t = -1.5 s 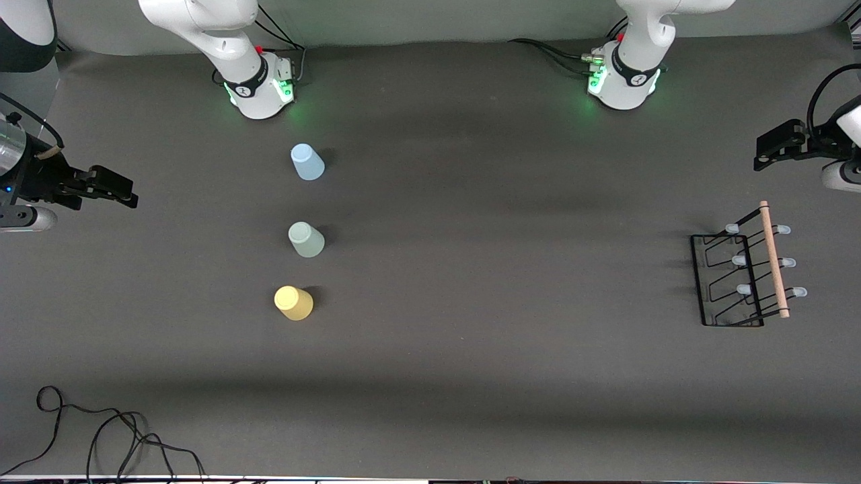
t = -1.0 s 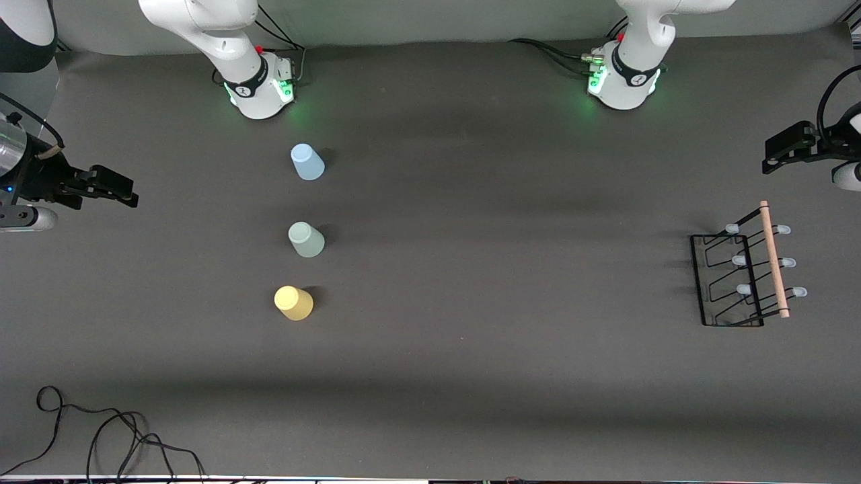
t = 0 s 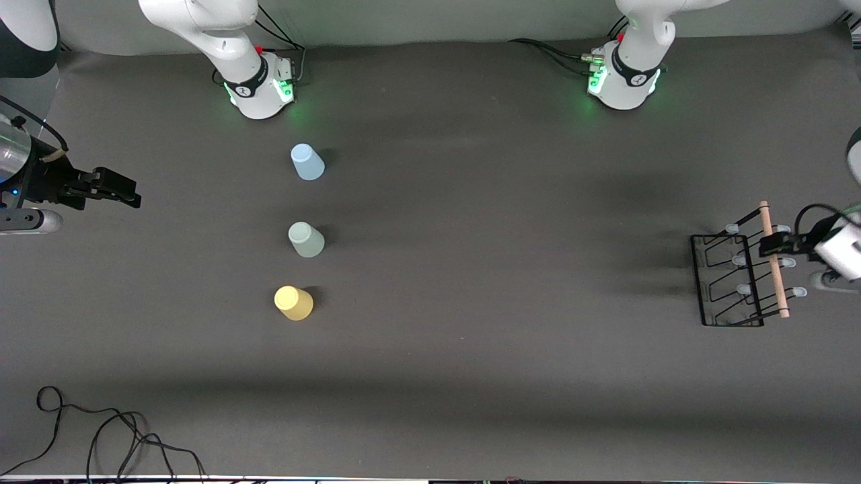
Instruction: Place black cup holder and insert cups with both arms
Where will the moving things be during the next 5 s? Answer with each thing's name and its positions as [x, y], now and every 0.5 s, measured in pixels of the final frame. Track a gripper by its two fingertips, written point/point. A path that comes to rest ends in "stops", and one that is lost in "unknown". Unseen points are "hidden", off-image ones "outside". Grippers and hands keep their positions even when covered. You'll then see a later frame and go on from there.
black wire cup holder with wooden handle: [744, 273] [743, 273] [742, 273] [725, 274] [640, 266] [514, 245] [449, 226] [431, 226] stops
robot's left gripper: [764, 252]/[810, 255] [746, 253]/[780, 256] [759, 255]/[766, 256] [751, 260]/[759, 261] [656, 248]/[664, 248] [511, 224]/[518, 224] [441, 204]/[448, 204] [420, 202]/[427, 201] [417, 206]/[424, 205] [404, 212]/[433, 211] [440, 227]/[486, 222]
robot's right gripper: [86, 204]/[137, 203] [86, 204]/[137, 203] [86, 204]/[137, 203] [86, 204]/[137, 203] [86, 205]/[137, 203] [85, 204]/[136, 203] [85, 204]/[136, 203] [85, 204]/[136, 203] [85, 204]/[136, 203] [86, 204]/[137, 203] [131, 204]/[177, 202]

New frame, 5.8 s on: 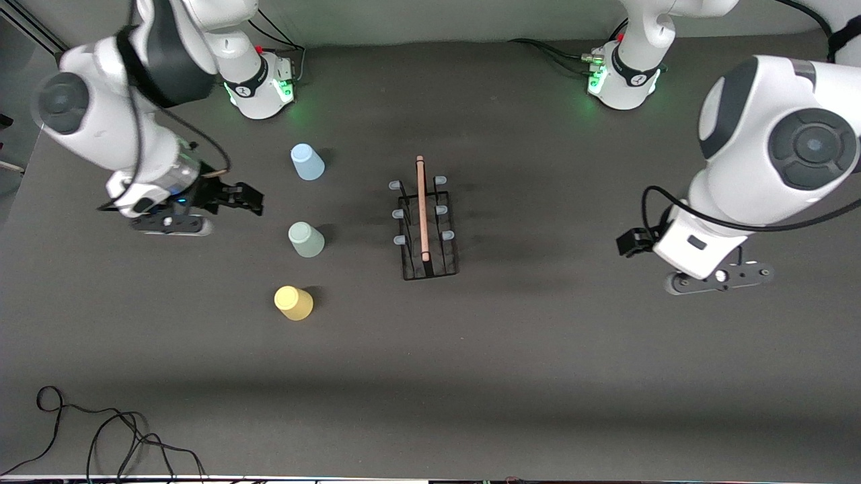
pale green cup: [307, 239] [307, 239] [307, 239] [307, 239] [307, 239] [307, 239] [303, 236] [293, 221] [328, 190] [372, 177] [383, 181]
robot's left gripper: [630, 251]/[682, 244] [696, 230]/[751, 225] [728, 240]/[784, 237] [725, 235]/[782, 233] [741, 222]/[799, 222] [745, 223]/[803, 222] [743, 220]/[800, 219] stops
robot's right gripper: [219, 210]/[260, 211] [256, 213]/[293, 216] [285, 223]/[320, 227] [293, 226]/[327, 231] [284, 234]/[317, 239] [289, 236]/[321, 241] [294, 238]/[318, 241] [274, 216]/[301, 220] [314, 181]/[341, 188] [360, 168]/[386, 175] [382, 176]/[406, 185]

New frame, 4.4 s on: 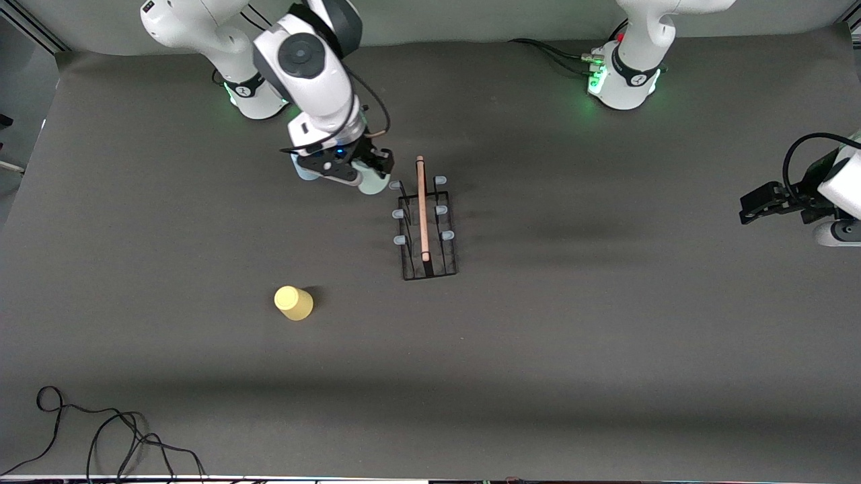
pale green cup: [371, 176] [381, 181] [392, 186] [402, 191] stops
yellow cup: [293, 302] [293, 302] [293, 302] [293, 302] [293, 302] [293, 302] [293, 302] [296, 303] [312, 292] [339, 272] [364, 261]
robot's right gripper: [356, 167]/[382, 175] [381, 175]/[405, 184] [383, 181]/[414, 193] [353, 199]/[388, 209] [288, 248]/[324, 254] [253, 291]/[289, 297] [272, 303]/[305, 310] [278, 297]/[310, 303] [284, 290]/[310, 294] [345, 247]/[372, 255] [380, 222]/[406, 232]

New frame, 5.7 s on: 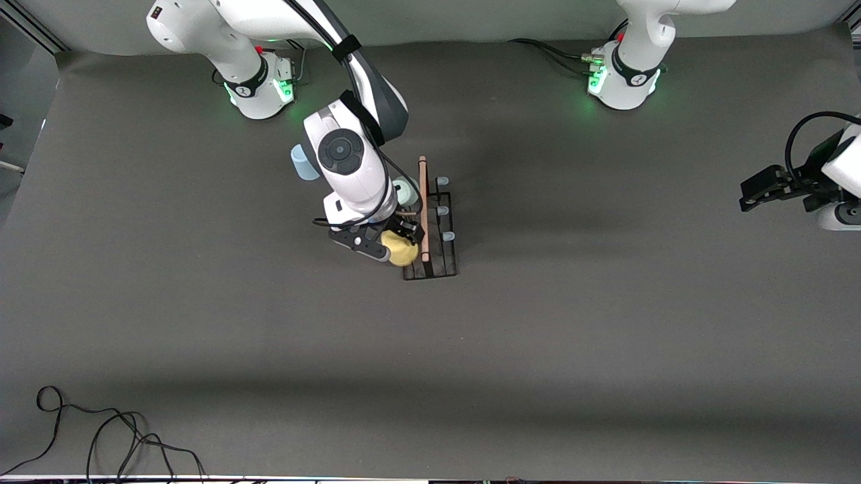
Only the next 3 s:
robot's right gripper: [382, 229]/[412, 241] [351, 230]/[388, 243] [228, 210]/[273, 220] [145, 198]/[194, 205] [122, 194]/[171, 202] [105, 191]/[154, 196] [91, 192]/[139, 190]

